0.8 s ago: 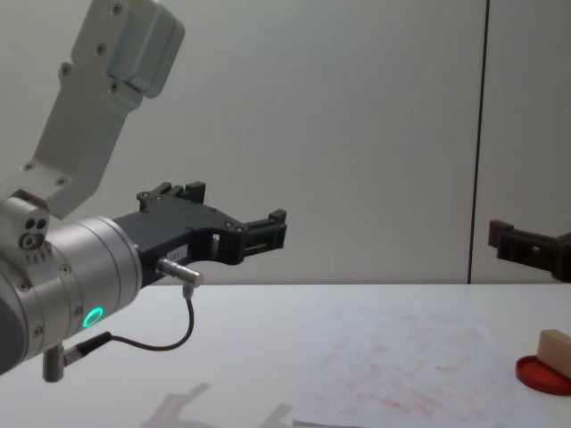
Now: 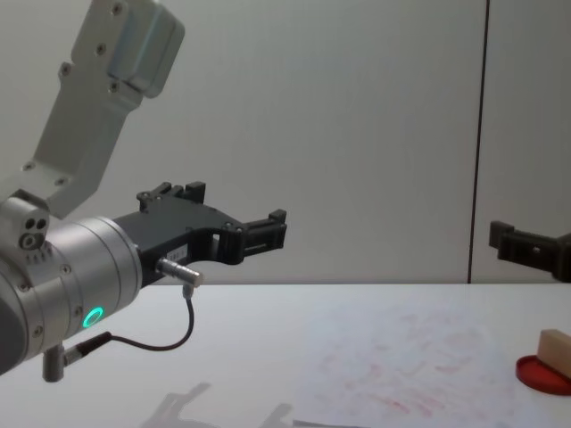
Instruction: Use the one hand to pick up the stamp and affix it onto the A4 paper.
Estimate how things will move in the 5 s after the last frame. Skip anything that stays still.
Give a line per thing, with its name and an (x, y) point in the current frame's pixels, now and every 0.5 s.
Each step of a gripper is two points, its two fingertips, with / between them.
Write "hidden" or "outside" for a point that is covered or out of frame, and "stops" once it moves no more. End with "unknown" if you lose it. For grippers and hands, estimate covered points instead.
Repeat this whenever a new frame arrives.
wooden block stamp: (562, 355) (562, 355) (562, 355) (562, 355) (562, 355) (562, 355) (551, 324) (506, 296) (456, 300) (427, 332) (417, 350)
right gripper: (498, 235)/(569, 223) (514, 265)/(569, 253) (532, 298)/(569, 285) (536, 324)/(569, 312) (542, 348)/(569, 336) (554, 360)/(569, 353) (545, 332)/(568, 324) (502, 303)/(526, 297) (451, 307)/(475, 301) (422, 339)/(447, 333) (412, 358)/(437, 351)

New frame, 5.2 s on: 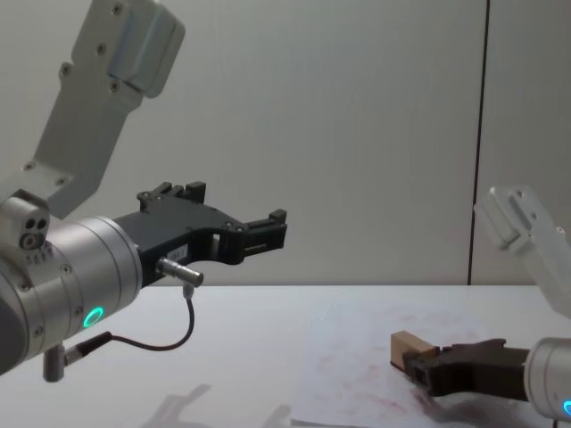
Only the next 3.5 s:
wooden block stamp: (414, 356) (414, 355) (422, 284) (476, 282) (531, 280) (556, 322) (559, 340) (562, 354)
right gripper: (410, 363)/(434, 357) (410, 362)/(434, 356) (417, 288)/(442, 284) (472, 286)/(497, 281) (526, 284)/(552, 279) (552, 329)/(569, 323) (548, 343)/(569, 335) (544, 355)/(569, 345)

